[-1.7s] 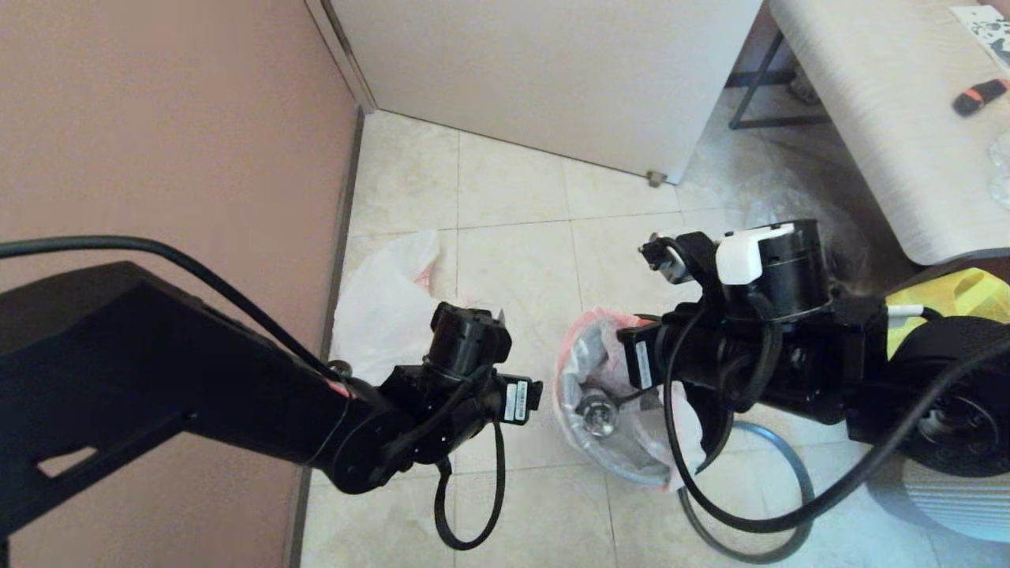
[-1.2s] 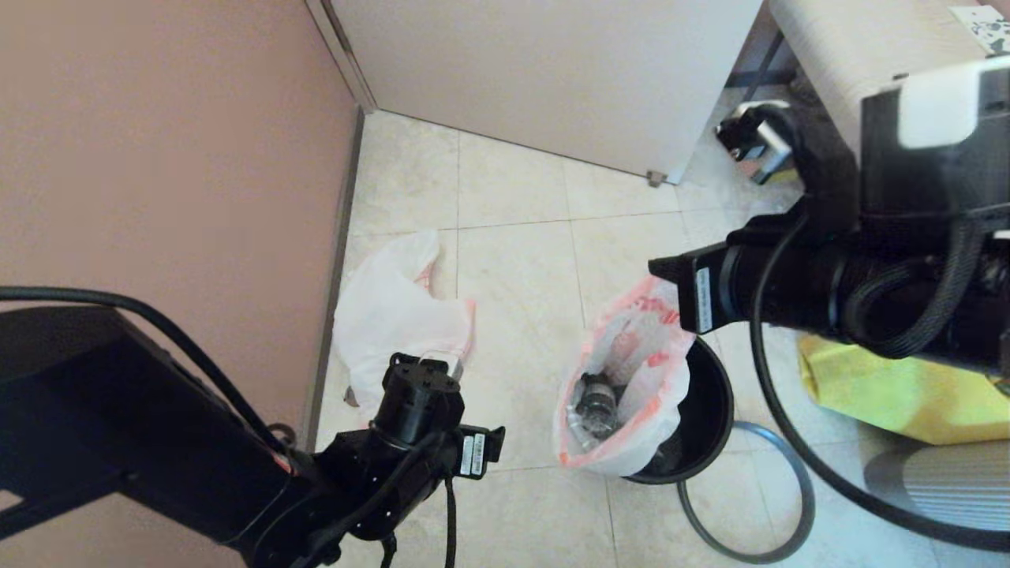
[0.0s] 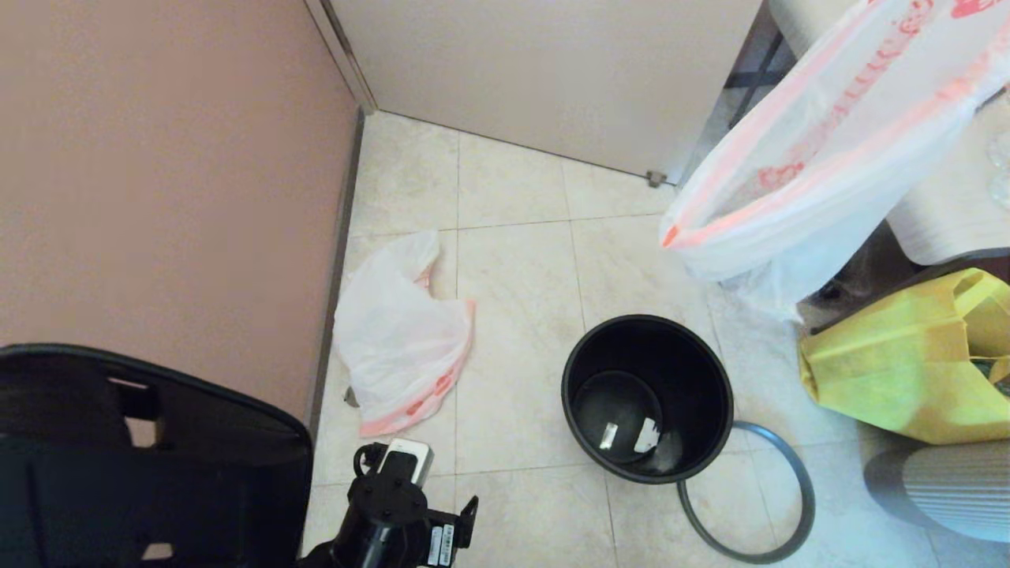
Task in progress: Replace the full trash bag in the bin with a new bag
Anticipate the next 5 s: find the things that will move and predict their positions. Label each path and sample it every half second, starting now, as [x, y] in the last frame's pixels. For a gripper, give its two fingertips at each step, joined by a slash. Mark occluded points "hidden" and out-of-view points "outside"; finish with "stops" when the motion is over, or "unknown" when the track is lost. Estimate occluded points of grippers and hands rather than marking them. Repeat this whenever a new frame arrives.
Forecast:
filled white and red trash bag: [836, 161] [804, 178] [756, 261] [753, 304] [746, 327] [739, 344] stops
robot's left gripper: [398, 486]/[472, 503] [404, 487]/[477, 506] [411, 482]/[483, 506] [406, 487]/[477, 512] [402, 485]/[474, 510] [367, 438]/[439, 457] [359, 386]/[419, 399] [383, 391]/[384, 392] [383, 402]/[385, 402] [389, 406]/[390, 406] [391, 383]/[392, 383]
robot's right gripper: outside outside [852, 169]/[867, 165] [836, 210]/[896, 190] [875, 272]/[938, 259] [917, 319]/[920, 319] outside [853, 373]/[854, 371] outside outside outside

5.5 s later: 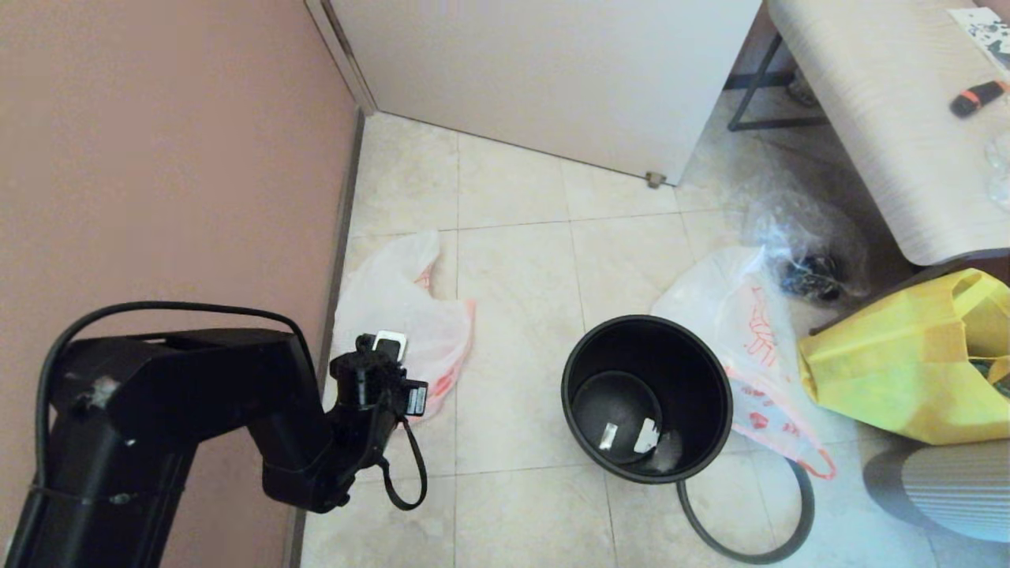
robot's left gripper: [402, 373]/[403, 373] [415, 358]/[415, 358] [428, 375]/[429, 375] [430, 383]/[437, 385] [415, 376]/[447, 384] [409, 376]/[449, 386] [399, 373]/[443, 381] [393, 374]/[438, 381] [408, 372]/[415, 373] [405, 369]/[406, 369] [412, 348]/[413, 348]

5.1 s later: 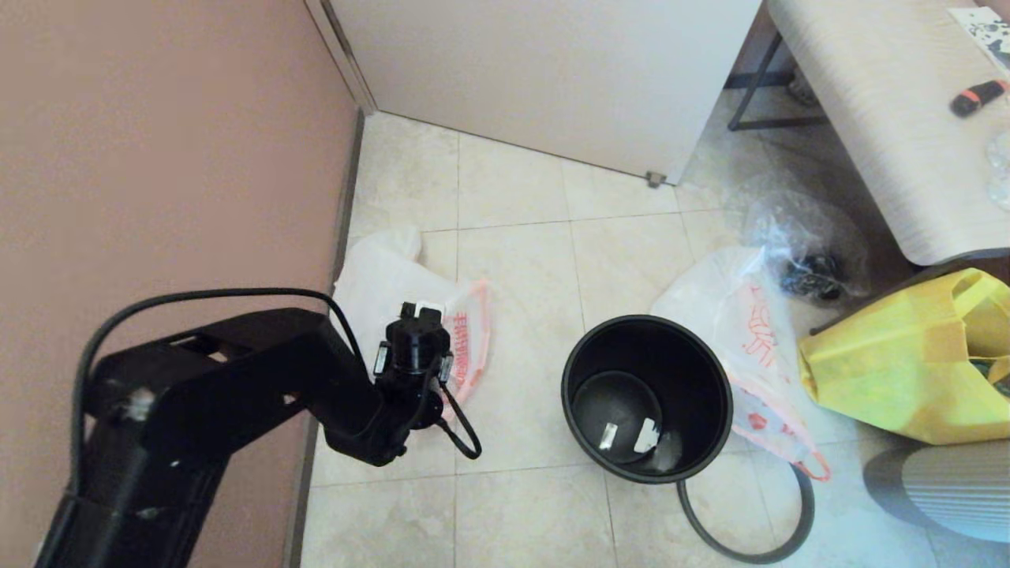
empty white and red trash bag: [409, 328] [438, 343] [472, 376] [502, 384] [532, 377] [576, 397] [615, 409] [648, 413] [673, 413] [682, 408] [694, 405]
robot's left gripper: [412, 343]/[413, 343] [412, 324]/[414, 324] [432, 306]/[433, 306] [453, 279]/[455, 279] [503, 257]/[505, 257] [599, 265]/[602, 265] [619, 251]/[622, 250] [749, 281]/[753, 281] [783, 306]/[787, 306] [799, 304]/[804, 304] [836, 316]/[840, 316]

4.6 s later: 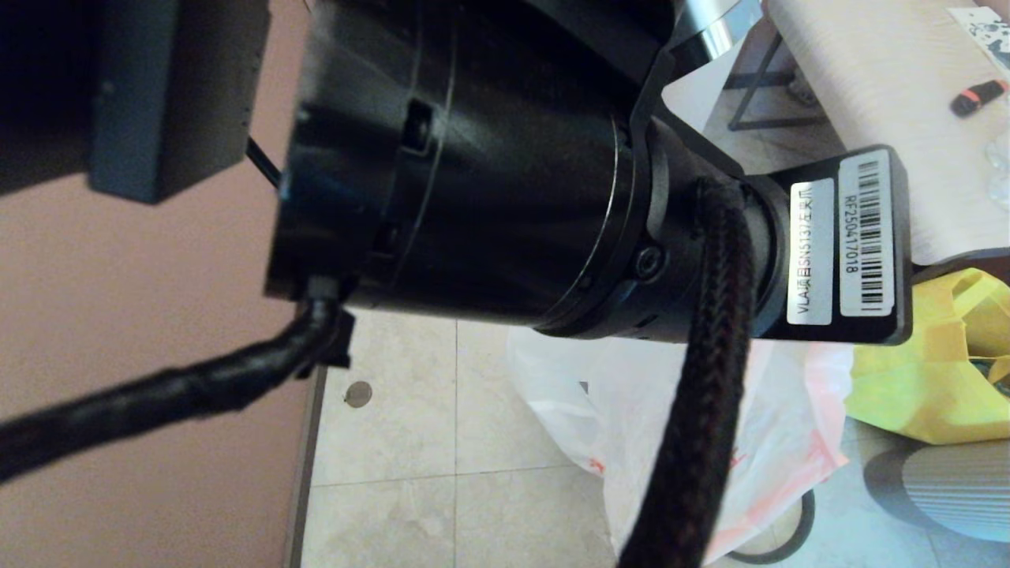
empty white and red trash bag: [683, 407] [701, 406] [709, 409] [683, 406] [676, 401] [681, 402] [702, 405] [699, 404] [693, 398] [686, 398] [679, 398]
robot's left gripper: [807, 297]/[811, 297] [853, 316]/[857, 316] [862, 355]/[865, 355] [728, 348]/[730, 348] [726, 429]/[728, 429] [740, 455]/[742, 455] [766, 502]/[768, 503] [760, 496]/[763, 496] [750, 467]/[752, 467] [729, 444]/[731, 444] [719, 423]/[721, 423]
robot's right gripper: outside outside outside outside outside outside outside outside outside [868, 437]/[889, 430] [786, 454]/[839, 431]

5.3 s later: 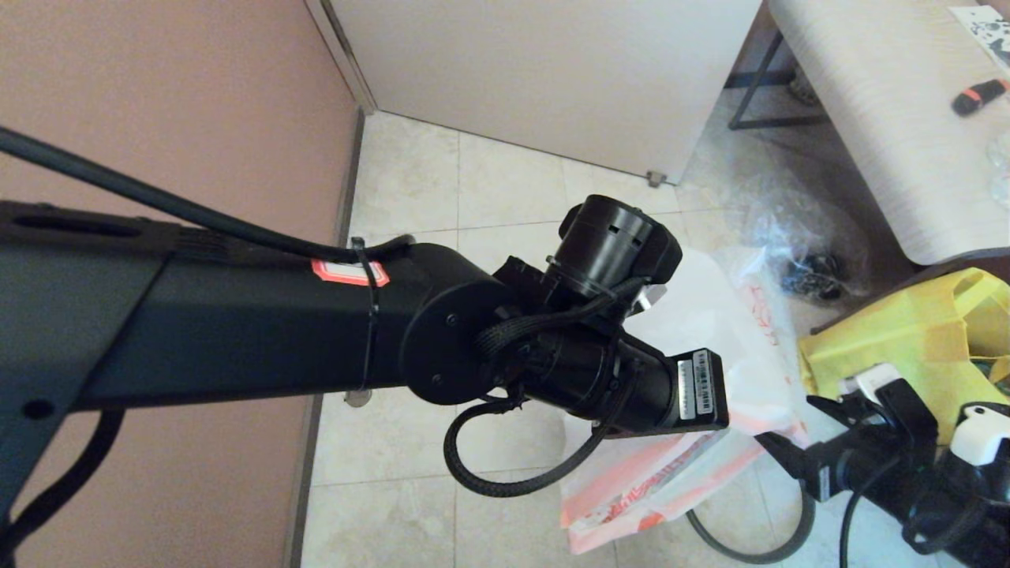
empty white and red trash bag: [674, 398] [673, 402] [674, 403] [678, 401] [682, 403] [687, 404] [691, 405] [692, 407] [694, 412] [700, 424] [709, 442]
robot's left gripper: [716, 425]/[718, 425] [713, 430]/[715, 430] [689, 432]/[691, 432] [653, 379]/[655, 379] [633, 348]/[645, 347] [590, 369]/[653, 368] [539, 317]/[593, 305] [579, 244]/[581, 244] [624, 328]/[626, 328] [652, 415]/[653, 415] [659, 413]/[660, 413]
robot's right gripper: [750, 427]/[809, 400] [752, 411]/[766, 404] [768, 439]/[769, 438] [782, 440]/[784, 439] [789, 418]/[790, 417] [796, 422]/[798, 422] [807, 438]/[808, 438] [806, 438]/[807, 438] [806, 439]/[807, 438] [807, 434]/[808, 434] [810, 428]/[811, 427]

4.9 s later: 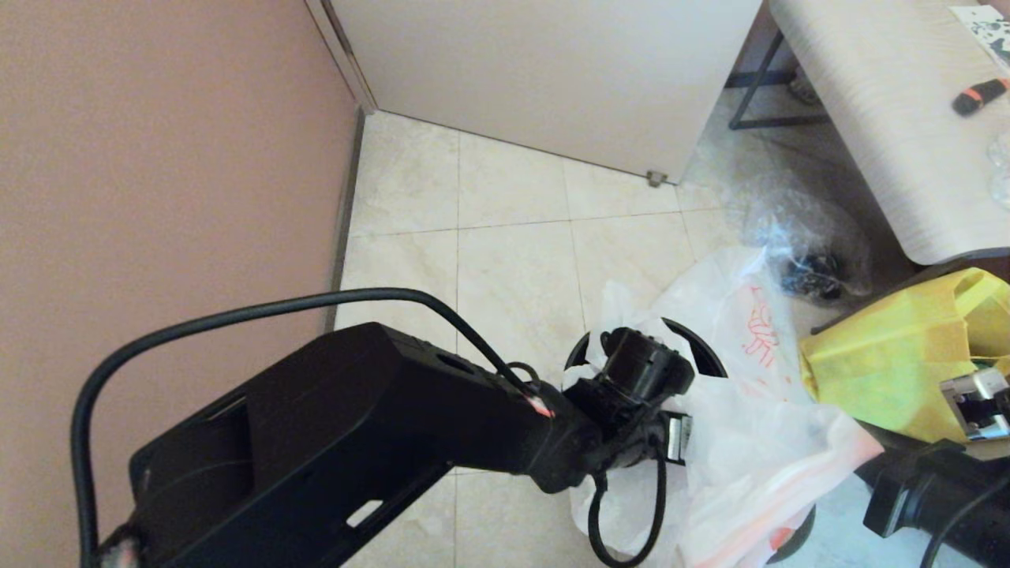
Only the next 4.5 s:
robot's left gripper: [669, 426]/[671, 427] [602, 345]/[604, 344] [607, 357]/[608, 357] [621, 365]/[622, 365] [606, 372]/[607, 373] [629, 357]/[630, 357] [624, 346]/[625, 347] [611, 335]/[612, 335] [595, 319]/[597, 319] [606, 355]/[607, 355]
robot's right gripper: [810, 428]/[811, 428] [807, 425]/[809, 425] [801, 414]/[802, 414] [786, 406]/[788, 406] [785, 403]/[786, 403] [785, 401]/[786, 401] [783, 395]/[784, 395] stops

